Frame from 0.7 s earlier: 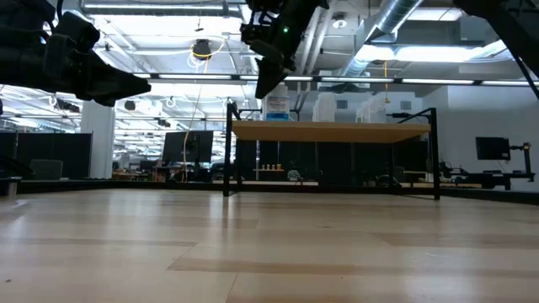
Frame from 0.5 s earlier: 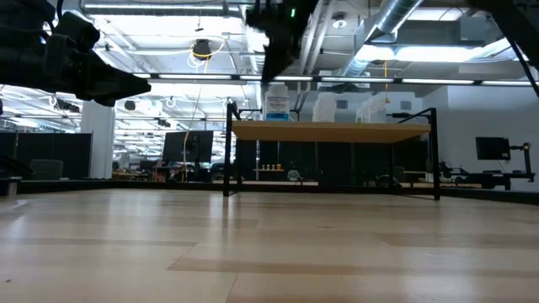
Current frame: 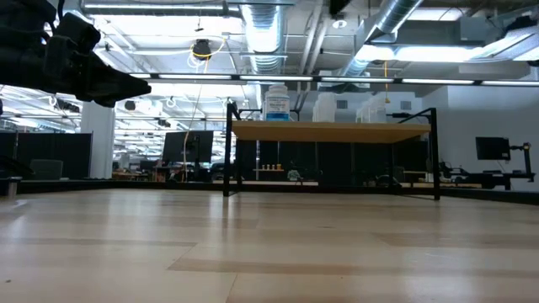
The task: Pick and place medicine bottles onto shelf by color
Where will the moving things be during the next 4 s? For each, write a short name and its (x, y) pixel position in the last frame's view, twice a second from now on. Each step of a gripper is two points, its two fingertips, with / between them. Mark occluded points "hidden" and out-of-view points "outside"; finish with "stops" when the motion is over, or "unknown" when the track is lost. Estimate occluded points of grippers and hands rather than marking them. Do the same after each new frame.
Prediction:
robot's right gripper: (330, 13)/(330, 17) (426, 24)/(421, 31) (437, 52)/(430, 60) (428, 73)/(423, 76) (423, 78)/(419, 81) stops

